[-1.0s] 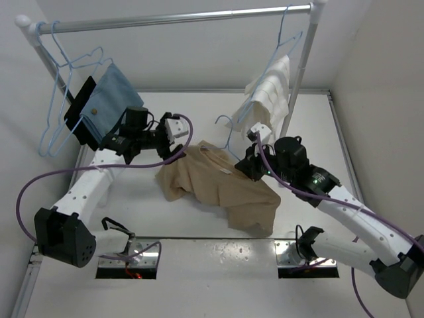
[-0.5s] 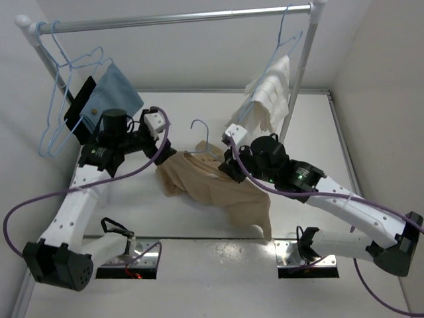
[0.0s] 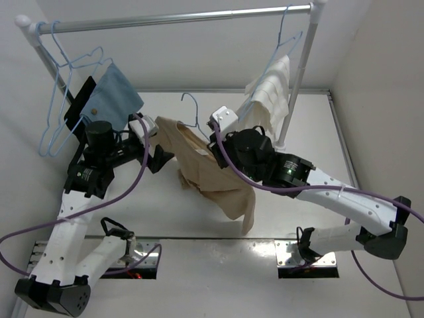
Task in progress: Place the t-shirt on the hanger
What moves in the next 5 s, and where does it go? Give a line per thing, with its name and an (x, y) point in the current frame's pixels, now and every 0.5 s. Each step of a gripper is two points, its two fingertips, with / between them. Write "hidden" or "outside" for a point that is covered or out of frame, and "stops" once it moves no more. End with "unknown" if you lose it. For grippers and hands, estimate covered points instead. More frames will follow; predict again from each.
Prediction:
tan t-shirt: (209, 170) (199, 138) (212, 123) (231, 116) (233, 118) (232, 113) (235, 118) (231, 125) stops
light blue wire hanger: (197, 134) (194, 92) (213, 65) (245, 45) (254, 47) (249, 53) (249, 56) stops
robot's left gripper: (157, 133)/(173, 154) (156, 135)/(174, 155) (156, 135)/(174, 154) (155, 135)/(174, 154) (156, 137)/(174, 156) (156, 137)/(174, 156) (156, 137)/(174, 156) (156, 142)/(174, 159) (145, 156)/(166, 167) (132, 160)/(155, 169) (128, 160)/(152, 167)
robot's right gripper: (208, 144)/(209, 143) (199, 103)/(200, 102) (216, 79)/(217, 79) (248, 56)/(250, 56) (255, 57)/(256, 57) (246, 68)/(250, 68) (245, 72)/(264, 71) (242, 95)/(269, 84) (271, 127)/(298, 118) (292, 162)/(315, 172) (290, 173)/(312, 188)

